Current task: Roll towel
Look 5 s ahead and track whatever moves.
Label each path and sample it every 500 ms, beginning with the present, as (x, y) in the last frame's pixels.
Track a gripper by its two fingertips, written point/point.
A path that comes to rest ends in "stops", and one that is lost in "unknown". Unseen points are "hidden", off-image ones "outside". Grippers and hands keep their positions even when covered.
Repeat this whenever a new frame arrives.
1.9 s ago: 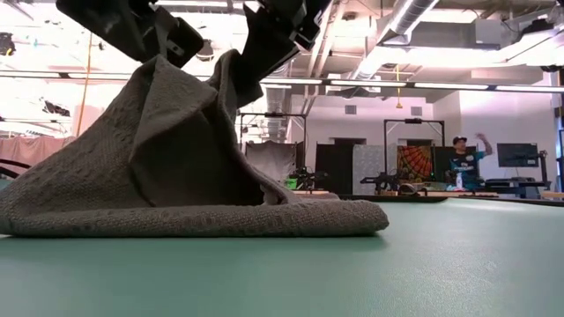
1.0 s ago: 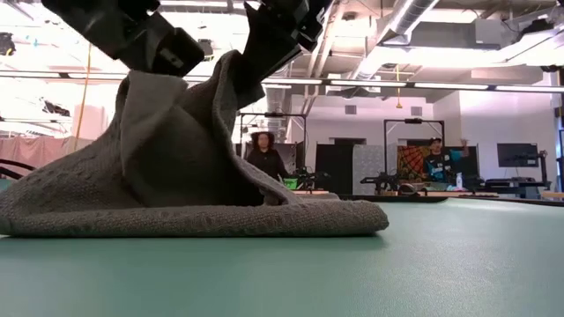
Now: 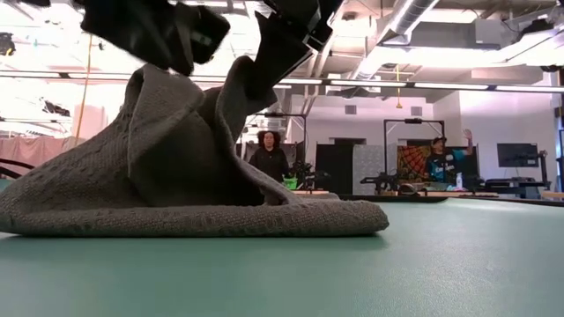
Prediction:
grey towel: (174, 173) (175, 175) (177, 177) (180, 179) (163, 173) (160, 172) (148, 167) (145, 166) stops
robot's left gripper: (194, 64)/(178, 60) (127, 110)/(101, 101) (147, 85)/(120, 73) (151, 102)/(125, 93) (92, 109)/(91, 109) (40, 146)/(40, 146) (4, 79)/outside outside (47, 119)/outside outside outside
robot's right gripper: (250, 95)/(250, 95) (254, 96)/(254, 96) (253, 96)/(254, 96) (247, 92)/(247, 92) (260, 97)/(261, 97) (270, 94)/(271, 94) (268, 94)/(269, 94) (267, 96)/(267, 96) (263, 93)/(263, 93) stops

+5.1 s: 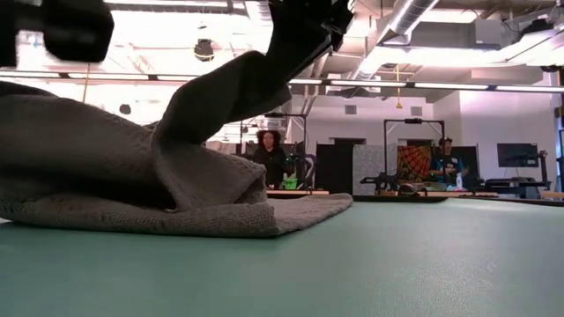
grey towel: (144, 164) (145, 128) (213, 97) (257, 81) (268, 88) (287, 91) (292, 82) (299, 80) (301, 91) (295, 96) (288, 97)
robot's right gripper: (261, 92)/(261, 92) (269, 6)/(270, 7) outside outside outside outside outside outside outside outside outside

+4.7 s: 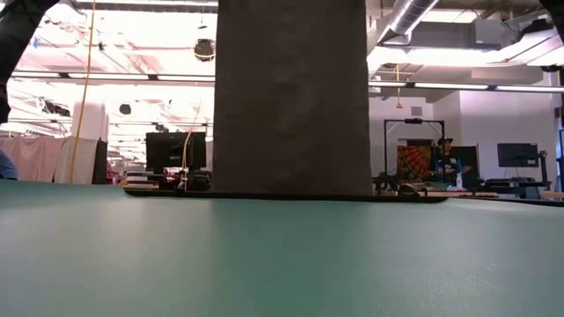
grey towel: (292, 97) (285, 97) (277, 96) (266, 95) (263, 95) (247, 103) (228, 113) (219, 119) (212, 125) (242, 135) (238, 127)
robot's left gripper: outside outside outside outside outside outside outside outside outside (151, 18)/(151, 18) outside
robot's right gripper: outside outside outside outside outside outside outside outside (327, 32)/(328, 32) (386, 52)/(387, 52) (388, 57)/(390, 57)

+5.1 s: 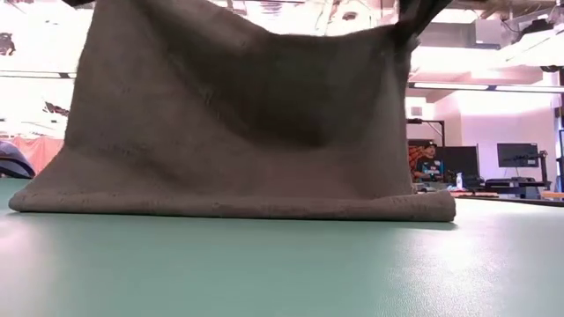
grey towel: (234, 125) (230, 116) (220, 119) (227, 134) (224, 126) (224, 122) (233, 132) (243, 142) (247, 150) (242, 155) (239, 158)
robot's left gripper: outside outside outside (120, 35)/(120, 35) outside (106, 20)/(106, 20) (140, 35)/(140, 35) (148, 52)/(148, 52) (141, 61)/(141, 61) (137, 75)/(137, 75) (131, 71)/(131, 71)
robot's right gripper: (398, 48)/(399, 49) outside (397, 26)/(398, 26) (406, 47)/(408, 47) (434, 2)/(435, 3) (419, 29)/(420, 29) (410, 55)/(411, 55) (416, 58)/(417, 58) (408, 61)/(409, 61) (390, 93)/(391, 93) (381, 93)/(382, 93)

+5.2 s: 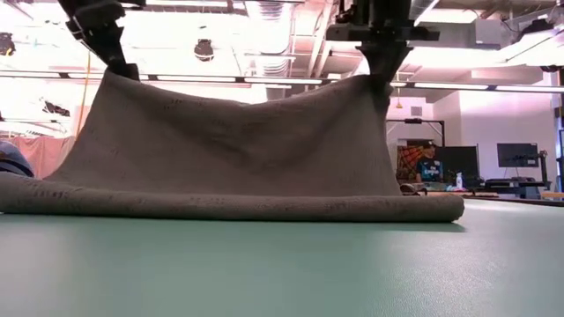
grey towel: (238, 158) (243, 169) (246, 171) (248, 174) (250, 176) (247, 187) (248, 189) (247, 190) (249, 192) (250, 196) (246, 200)
robot's left gripper: (134, 75)/(134, 75) (153, 87)/(153, 87) (157, 93)/(157, 93) (164, 101)/(164, 101) (166, 110)/(166, 110) (173, 120)/(173, 120) (182, 131)/(182, 131) (182, 134)/(182, 134) (185, 137)/(185, 137) (185, 155)/(185, 155) (182, 153)/(185, 156)
robot's right gripper: (377, 95)/(378, 95) (375, 103)/(376, 102) (372, 109)/(373, 109) (364, 113)/(365, 112) (357, 115)/(358, 115) (356, 139)/(357, 138) (360, 151)/(361, 150) (358, 153)/(359, 152) (358, 155)/(359, 154) (357, 158)/(360, 156) (352, 160)/(360, 157)

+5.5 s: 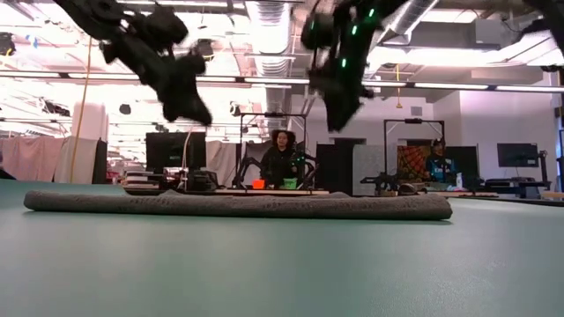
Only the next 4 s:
robot's left gripper: (213, 120)/(214, 114) (128, 26)/(114, 10) (97, 36)/(75, 21) (148, 24)/(136, 15) (201, 36)/(197, 27) (203, 88)/(203, 86) (206, 117)/(206, 117) (198, 133)/(198, 133) (181, 156)/(181, 156)
robot's right gripper: (328, 131)/(337, 130) (354, 53)/(343, 65) (393, 107)/(380, 110) (387, 197)/(370, 179) (336, 104)/(336, 113) (283, 156)/(303, 159) (307, 166)/(308, 166) (361, 201)/(362, 201) (395, 237)/(397, 237)

